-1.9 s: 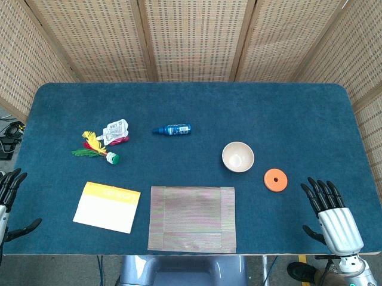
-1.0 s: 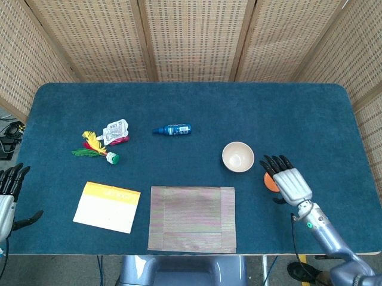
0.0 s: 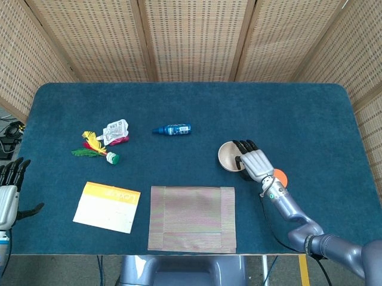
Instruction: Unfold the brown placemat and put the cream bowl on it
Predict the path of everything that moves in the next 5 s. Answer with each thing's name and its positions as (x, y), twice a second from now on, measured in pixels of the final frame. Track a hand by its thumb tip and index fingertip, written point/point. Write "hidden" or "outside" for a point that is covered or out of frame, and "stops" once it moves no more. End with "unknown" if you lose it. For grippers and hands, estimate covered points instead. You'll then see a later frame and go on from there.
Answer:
cream bowl: (234, 156) (270, 145) (312, 162) (315, 174) (315, 179) stops
left robot hand: (43, 204)/(30, 161) (45, 205)/(32, 161) (44, 209)/(29, 165) (42, 211)/(27, 166) (42, 211)/(26, 166) (69, 216)/(67, 174) (116, 235)/(130, 216) (136, 249)/(150, 239) (143, 248)/(155, 242) (149, 247)/(160, 241) (153, 246)/(161, 242)
right robot hand: (242, 173)/(239, 167) (275, 164)/(274, 158) (313, 182)/(314, 176) (317, 194)/(317, 181) (315, 200)/(319, 157) (306, 210)/(306, 169) (309, 212)/(308, 171) (312, 210)/(310, 170) stops

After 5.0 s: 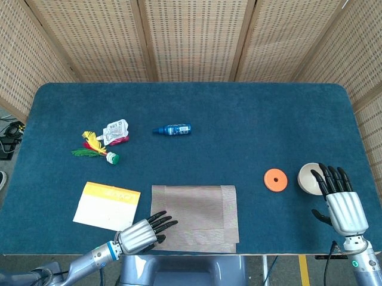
brown placemat: (194, 219) (195, 217) (192, 213) (185, 196) (171, 176) (168, 171) stops
left robot hand: (153, 246)/(161, 242) (156, 243)/(161, 241) (156, 208)/(162, 201) (140, 157)/(144, 148) (114, 144)/(117, 134) (98, 145)/(92, 108) (70, 172)/(58, 127) (68, 187)/(58, 142) (70, 190)/(62, 145) stops
right robot hand: (312, 210)/(312, 170) (313, 210)/(312, 170) (312, 210)/(311, 170) (312, 211)/(311, 171) (311, 212)/(309, 172) (301, 212)/(293, 175) (263, 213)/(244, 185) (237, 219)/(212, 199) (224, 212)/(201, 195) (221, 213)/(199, 197) (217, 210)/(196, 195)

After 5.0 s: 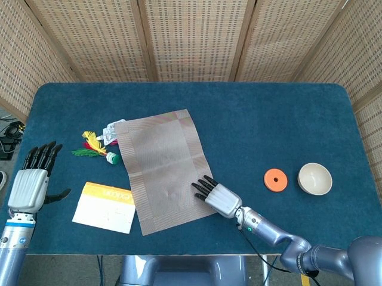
brown placemat: (168, 171) (167, 170) (167, 170) (175, 178) (199, 172) (220, 159) stops
left robot hand: (70, 190)/(62, 145) (71, 191)/(63, 146) (72, 191)/(64, 147) (71, 191)/(63, 146) (69, 190)/(61, 145) (69, 190)/(60, 145) (73, 191)/(67, 146) (104, 188)/(109, 154) (133, 190)/(144, 165) (152, 191)/(165, 170) (159, 191)/(173, 171)
right robot hand: (217, 210)/(196, 195) (213, 208)/(192, 193) (208, 206)/(199, 197) (215, 213)/(208, 207) (248, 164)/(242, 169) (260, 132)/(252, 136) (256, 135)/(239, 116) (282, 174)/(273, 139) (298, 199)/(298, 156) (298, 202)/(300, 161) (299, 202)/(302, 161)

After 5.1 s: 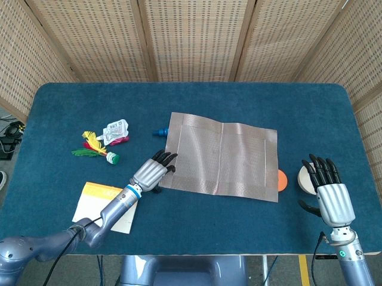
brown placemat: (221, 158) (221, 158) (222, 157) (224, 156) (222, 159) (213, 173) (202, 186) (193, 193) (188, 195) (187, 197) (186, 197)
left robot hand: (160, 191)/(174, 171) (165, 188)/(177, 172) (167, 184)/(177, 170) (169, 181)/(177, 172) (170, 189)/(175, 184) (166, 211)/(172, 208) (156, 226)/(162, 222) (145, 229)/(151, 226) (137, 229)/(143, 226) (132, 232)/(143, 226) (120, 229)/(147, 208)
right robot hand: (299, 201)/(303, 161) (298, 201)/(302, 161) (298, 201)/(303, 161) (298, 201)/(302, 161) (297, 202)/(301, 162) (296, 203)/(299, 163) (295, 204)/(299, 164) stops

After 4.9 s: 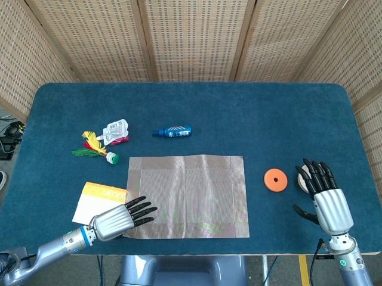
cream bowl: (315, 179) (315, 179) (315, 179) (315, 179) (317, 175) (294, 166) (231, 178) (197, 188) (189, 194) (184, 198) (184, 198)
left robot hand: (123, 235)/(153, 219) (110, 204)/(123, 167) (82, 188)/(76, 144) (75, 182)/(66, 138) (73, 181)/(63, 137) (75, 182)/(66, 138) (74, 182)/(66, 137) (74, 181)/(65, 136) (74, 181)/(65, 136) (73, 183)/(64, 138) (71, 186)/(62, 141)
right robot hand: (294, 206)/(296, 167) (302, 204)/(305, 164) (313, 204)/(317, 170) (313, 203)/(315, 178) (313, 193)/(315, 188) (295, 187)/(295, 181) (241, 196)/(239, 191) (209, 202)/(203, 196) (200, 205)/(183, 192) (204, 205)/(180, 185) (218, 201)/(194, 177)

